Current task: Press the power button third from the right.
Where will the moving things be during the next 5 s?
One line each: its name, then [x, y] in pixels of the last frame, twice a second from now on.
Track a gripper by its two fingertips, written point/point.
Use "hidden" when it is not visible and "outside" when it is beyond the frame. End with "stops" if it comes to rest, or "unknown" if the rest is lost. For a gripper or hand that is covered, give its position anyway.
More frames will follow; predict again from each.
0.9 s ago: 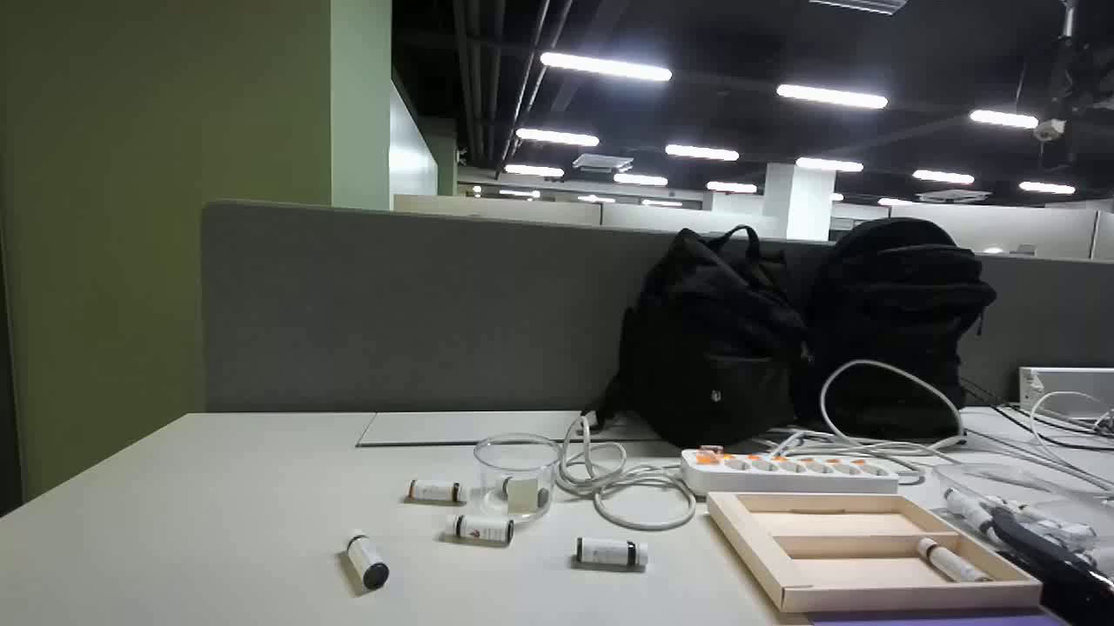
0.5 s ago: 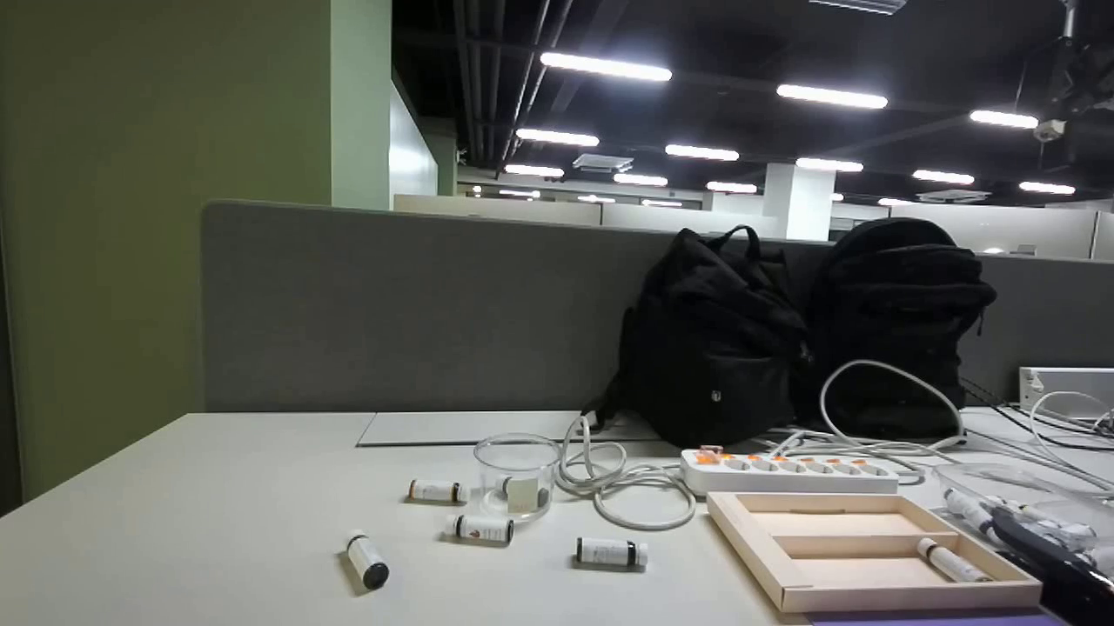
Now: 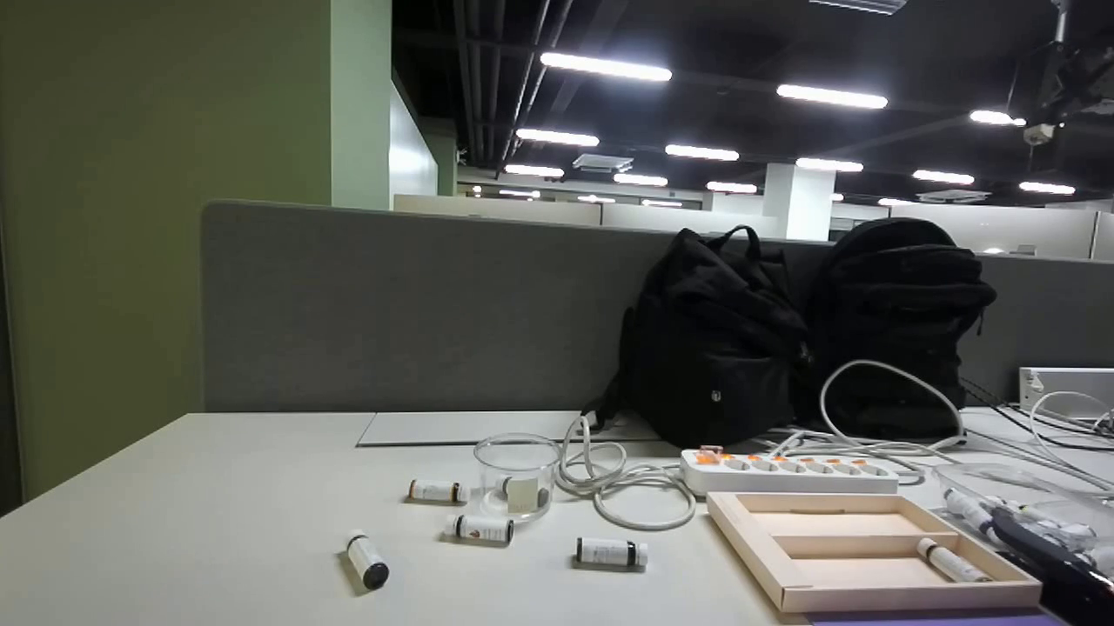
robot gripper: [1004, 162]/[1083, 172] [883, 235]/[952, 244] [812, 280]/[890, 280] [805, 280]/[891, 280] [785, 344]/[829, 344] [790, 395]/[798, 395] [809, 417]/[813, 417] [816, 433]/[819, 433] [810, 445]/[815, 445] [809, 458]/[815, 458] [811, 461]/[817, 461]

